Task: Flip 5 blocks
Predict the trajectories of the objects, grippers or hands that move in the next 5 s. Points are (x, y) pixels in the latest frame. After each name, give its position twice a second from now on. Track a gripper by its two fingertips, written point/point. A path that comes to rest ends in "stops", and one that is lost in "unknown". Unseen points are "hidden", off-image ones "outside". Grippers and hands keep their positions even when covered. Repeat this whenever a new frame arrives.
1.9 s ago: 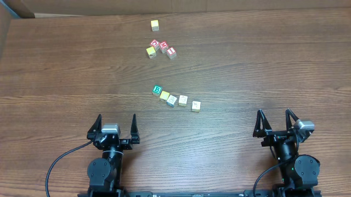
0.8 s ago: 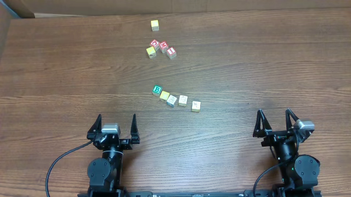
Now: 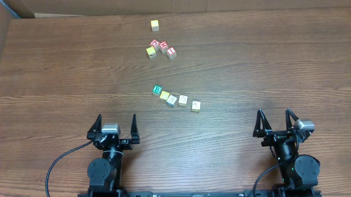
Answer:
robot's left gripper: (101, 116)/(131, 116) (101, 116)/(131, 116) (101, 116)/(131, 116) (101, 116)/(131, 116) (101, 116)/(131, 116) (108, 115)/(137, 117) (108, 114)/(138, 117) (109, 114)/(138, 117) (109, 112)/(139, 117) (64, 105)/(112, 115) (102, 65)/(137, 66)
robot's right gripper: (260, 111)/(286, 110) (260, 111)/(286, 110) (260, 111)/(286, 110) (260, 111)/(286, 110) (260, 111)/(286, 110) (260, 111)/(286, 110) (260, 111)/(286, 110) (260, 111)/(286, 110) (257, 112)/(282, 111) (296, 101)/(332, 99) (261, 59)/(285, 66)

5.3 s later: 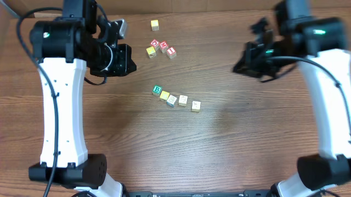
green letter B block: (157, 90) (157, 90) hidden hidden hidden hidden (156, 90) (156, 90) (172, 93) (180, 95) (178, 96)
yellow block: (165, 96) (165, 96) (165, 96) hidden hidden hidden (162, 96) (162, 96) (167, 100) (171, 102) (170, 107)
white block with blue side: (172, 101) (172, 101) (172, 101) (172, 101) (172, 105) (171, 114) (170, 119) stops
white picture block: (183, 101) hidden hidden hidden hidden (179, 87) (179, 88) (179, 88) (181, 87) stops
white block with yellow side: (196, 107) (196, 107) (196, 107) (196, 107) hidden hidden (200, 103) (200, 103) hidden hidden (190, 101)
robot's left gripper: (133, 68)/(133, 68) (140, 84)/(140, 84) (167, 94)/(167, 94) (170, 92)/(170, 92) (167, 101)/(167, 101) (167, 115)/(167, 115) (145, 101)/(145, 100) (148, 87)/(151, 86) (163, 93)/(166, 92) (173, 94)/(177, 93) (168, 102)/(170, 102)
robot's right gripper: (231, 72)/(231, 72) (178, 106)/(178, 106) (175, 113)/(175, 113) (181, 112)/(181, 112) (186, 99)/(190, 100) (166, 98)/(173, 98) (196, 91)/(202, 93) (204, 102)/(211, 105) (189, 105)/(198, 108) (183, 106)/(193, 109) (188, 99)/(201, 103)

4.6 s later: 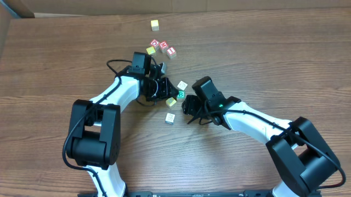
green letter B block: (180, 95) (177, 96) (177, 96) (177, 96) (177, 96) (177, 96) hidden (175, 96) hidden hidden (180, 108)
yellow block: (171, 102) (170, 108) (163, 107) (160, 107) stops
robot's left gripper: (173, 96)/(177, 95) (168, 102)/(169, 102) (144, 100)/(152, 97) (141, 100)/(153, 95) stops
robot's right gripper: (184, 105)/(195, 108) (188, 100)/(200, 103) (182, 102)/(196, 105) (176, 107)/(190, 109) (183, 97)/(197, 99) (182, 92)/(195, 94) (174, 94)/(186, 92) (172, 105)/(182, 102) (168, 99)/(183, 95) (173, 98)/(180, 95) (185, 88)/(192, 87)

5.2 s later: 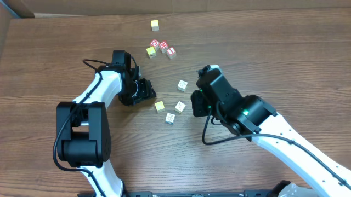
white block with blue side: (170, 119) (170, 119) (170, 119) (170, 119) (170, 119) hidden (171, 91) stops
robot's left gripper: (140, 100)/(153, 96) (140, 101)/(153, 96) (139, 101)/(154, 96) (139, 101)/(153, 96) (143, 99)/(145, 98) (142, 98)/(146, 96) stops
robot's right gripper: (194, 99)/(201, 99) (193, 117)/(200, 118) (188, 118)/(204, 120) (180, 103)/(197, 103) (178, 117)/(181, 117) (167, 129)/(169, 129) (176, 95)/(179, 95) (171, 92)/(187, 92) (174, 97)/(190, 95) (178, 100)/(193, 98) (183, 100)/(189, 100)

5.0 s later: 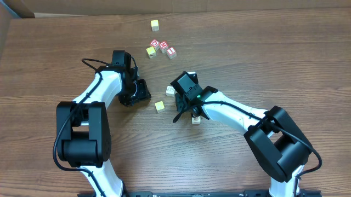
robot's right gripper: (183, 100)/(189, 100) (181, 97)/(187, 97) (180, 111)/(186, 111) (179, 109)/(185, 109) (179, 113)/(186, 112) (175, 112)/(188, 111) (170, 99)/(171, 99) (179, 110)/(179, 110) (170, 109)/(172, 108) (166, 113)/(168, 113) (176, 117)/(177, 117)

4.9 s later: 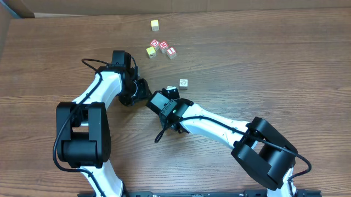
robot's right gripper: (174, 117)/(176, 116) (177, 117)/(179, 117) (180, 115)/(182, 115) (176, 100)/(178, 100) (188, 99)/(188, 99) (187, 107)/(187, 107) (189, 111)/(189, 111) (188, 112)/(188, 112) (184, 109)/(184, 109) (173, 119)/(173, 119) (182, 117)/(182, 117)

